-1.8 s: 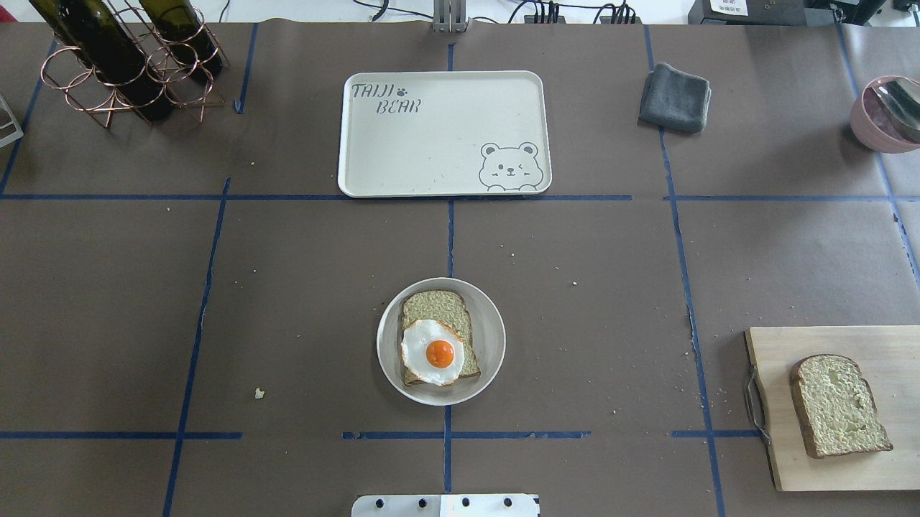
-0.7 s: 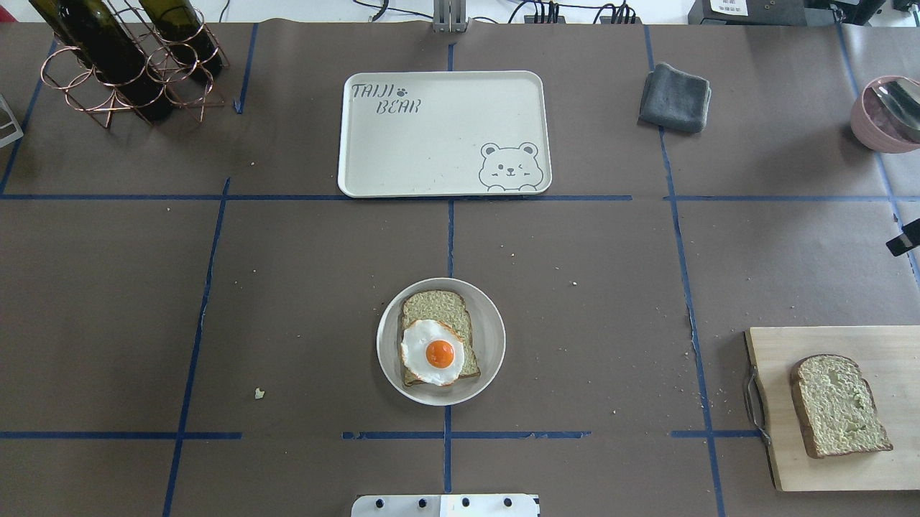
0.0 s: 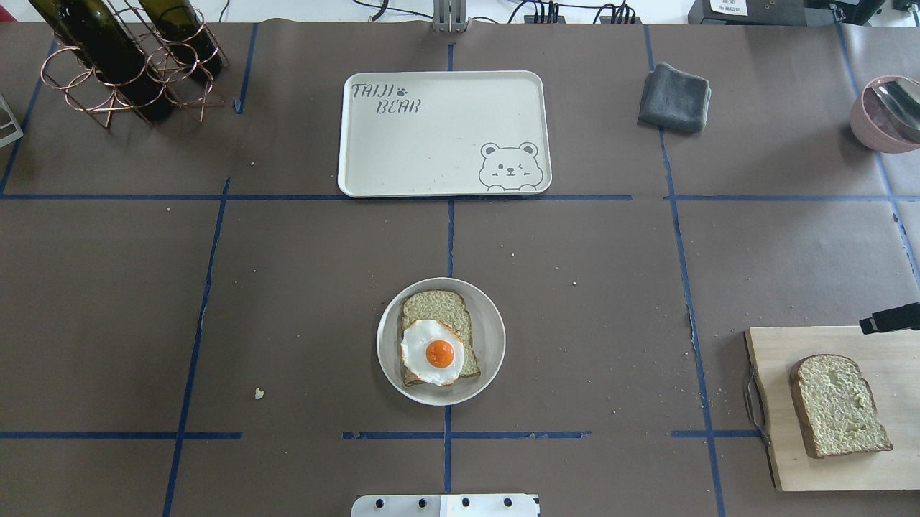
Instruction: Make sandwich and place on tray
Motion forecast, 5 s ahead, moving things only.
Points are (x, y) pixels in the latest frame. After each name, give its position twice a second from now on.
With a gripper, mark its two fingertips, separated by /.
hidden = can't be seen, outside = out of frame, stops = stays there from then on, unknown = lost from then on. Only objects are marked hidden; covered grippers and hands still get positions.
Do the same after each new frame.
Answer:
plain bread slice: (839, 406) (839, 406) (839, 406) (839, 406) (833, 406) (801, 394) (764, 379) (712, 365) (612, 352) (513, 339) (428, 330)
robot's right gripper: (861, 326)/(909, 319) (841, 361)/(887, 359) (842, 376)/(881, 374) (843, 384)/(874, 382) (848, 384)/(855, 384) (840, 383)/(843, 382) (806, 373)/(807, 373) (718, 311)/(719, 311) (582, 239)/(583, 240) (479, 267)/(481, 268) (459, 311)/(461, 312)

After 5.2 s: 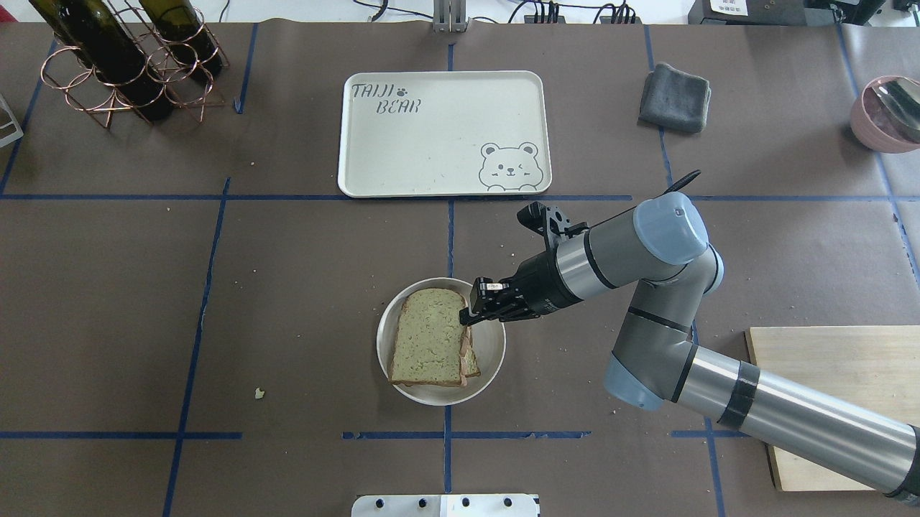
plain bread slice: (430, 337) (436, 339) (438, 337) (438, 337) (438, 337) (438, 337) (438, 337) (438, 337) (443, 335) (447, 278) (450, 211)
round white plate: (441, 340) (441, 340) (441, 340) (441, 340) (441, 340) (441, 340) (441, 340) (441, 340) (446, 339) (447, 285) (448, 220)
bread slice: (440, 337) (440, 337) (440, 337) (440, 337) (440, 337) (440, 337) (440, 337) (440, 337) (445, 336) (446, 283) (446, 219)
fried egg: hidden hidden (433, 352) (433, 352) (433, 352) (433, 352) (433, 352) (433, 352) (438, 351) (442, 295) (446, 228)
robot's left gripper: outside outside outside/(16, 196) (203, 282)/(247, 273) (362, 376)/(392, 366) (373, 376)/(398, 368) (373, 365)/(395, 357) (382, 358)/(398, 353) (390, 357)/(398, 354) (399, 333)/(402, 332) (406, 218)/(408, 216)
robot's right gripper: (462, 318)/(464, 319) (468, 319)/(472, 321) (483, 281)/(513, 292) (586, 202)/(620, 224) (651, 185)/(686, 201) (678, 189)/(713, 199) (679, 193)/(714, 202) stops

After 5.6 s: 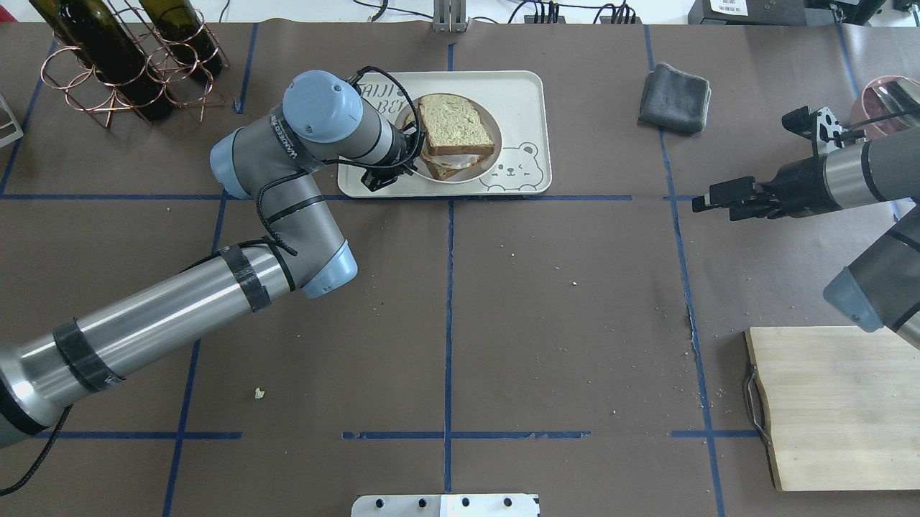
robot's left gripper: (413, 170)/(415, 168) (408, 171)/(419, 160) (320, 196)/(360, 175) (123, 195)/(171, 199) outside outside outside outside outside outside outside
robot's right gripper: (692, 207)/(727, 215) (693, 207)/(727, 215) (717, 203)/(755, 209) (822, 177)/(866, 172) outside outside outside outside outside outside outside

